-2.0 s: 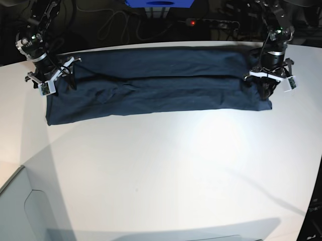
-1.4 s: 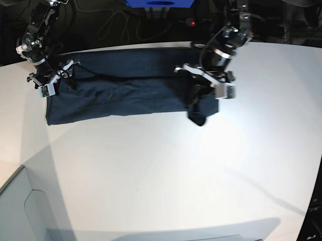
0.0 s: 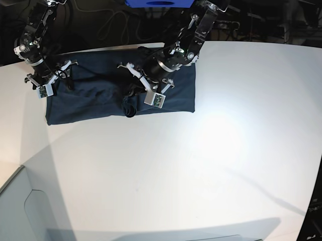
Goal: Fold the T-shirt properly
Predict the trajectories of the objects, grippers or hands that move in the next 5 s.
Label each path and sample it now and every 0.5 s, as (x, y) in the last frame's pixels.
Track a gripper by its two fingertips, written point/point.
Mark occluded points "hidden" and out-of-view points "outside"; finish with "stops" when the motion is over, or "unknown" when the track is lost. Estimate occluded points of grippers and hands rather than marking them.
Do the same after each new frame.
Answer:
dark blue T-shirt: (121, 84) (120, 84) (119, 84) (119, 84) (119, 84) (119, 84) (119, 84) (119, 84) (119, 83) (125, 82) (138, 83)
robot's left gripper: (135, 101)/(133, 101) (127, 104)/(125, 103) (121, 104)/(119, 103) (125, 109)/(110, 101) (159, 98)/(153, 96) (99, 79)/(95, 74) (159, 113)/(153, 111) (227, 110)/(222, 111) (210, 99)/(205, 100) (202, 101)/(198, 102) (202, 101)/(197, 102)
robot's right gripper: (67, 94)/(52, 97) (67, 94)/(52, 97) (65, 95)/(50, 99) (65, 95)/(51, 99) (65, 96)/(50, 100) (54, 99)/(39, 102) (51, 102)/(30, 104) (56, 99)/(38, 99) (58, 102)/(56, 102) (58, 107)/(57, 108) (144, 96)/(143, 98)

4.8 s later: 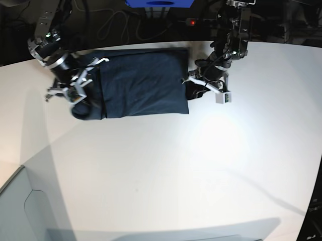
dark blue T-shirt: (135, 83) (142, 83) (150, 83) (157, 83) (157, 83) (157, 81) stops
robot's left gripper: (201, 101)/(197, 102) (202, 100)/(198, 101) (202, 97)/(198, 98) (236, 91)/(232, 92) (273, 85)/(269, 87) (271, 84)/(267, 86) (271, 83)/(266, 86) (270, 83)/(266, 85) (271, 83)/(266, 85) (270, 83)/(266, 85) (267, 87)/(263, 89)
robot's right gripper: (97, 110)/(96, 111) (175, 95)/(174, 96) (178, 101)/(177, 102) (168, 97)/(155, 114) (144, 92)/(128, 107) (183, 55)/(172, 74) (155, 83)/(140, 99) (140, 107)/(123, 120) (133, 115)/(130, 118) (127, 119)/(126, 120) (132, 112)/(132, 113)

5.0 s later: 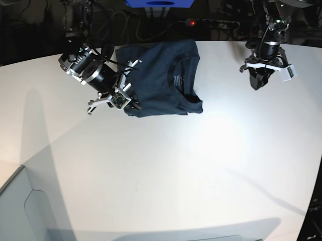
dark blue T-shirt: (158, 79) (148, 87) (146, 88) (146, 88) (141, 89) (139, 95) (133, 96) (125, 93) (127, 92) (131, 92) (137, 91)
robot's left gripper: (267, 87)/(263, 89) (274, 83)/(269, 85) (270, 87)/(266, 90) (213, 94)/(202, 98) (183, 96)/(173, 98) (171, 109)/(169, 109) (155, 130)/(154, 129) (148, 133)/(139, 122) (184, 153)/(171, 144) (262, 123)/(249, 124) (270, 107)/(258, 108)
robot's right gripper: (132, 112)/(132, 113) (113, 122)/(113, 122) (116, 111)/(116, 112) (101, 113)/(100, 113) (82, 107)/(81, 107) (61, 105)/(61, 105) (62, 105)/(61, 105) (63, 105)/(62, 105) (76, 104)/(76, 104) (85, 87)/(85, 87) (97, 78)/(96, 78)

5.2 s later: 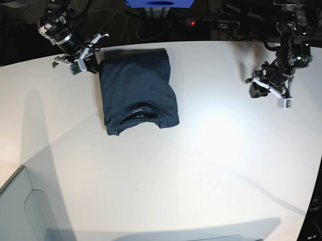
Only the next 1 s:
robot's left gripper: (267, 99)/(261, 100) (277, 47)/(277, 47) outside
robot's right gripper: (90, 75)/(90, 75) (73, 38)/(72, 38) (97, 7)/(97, 7)

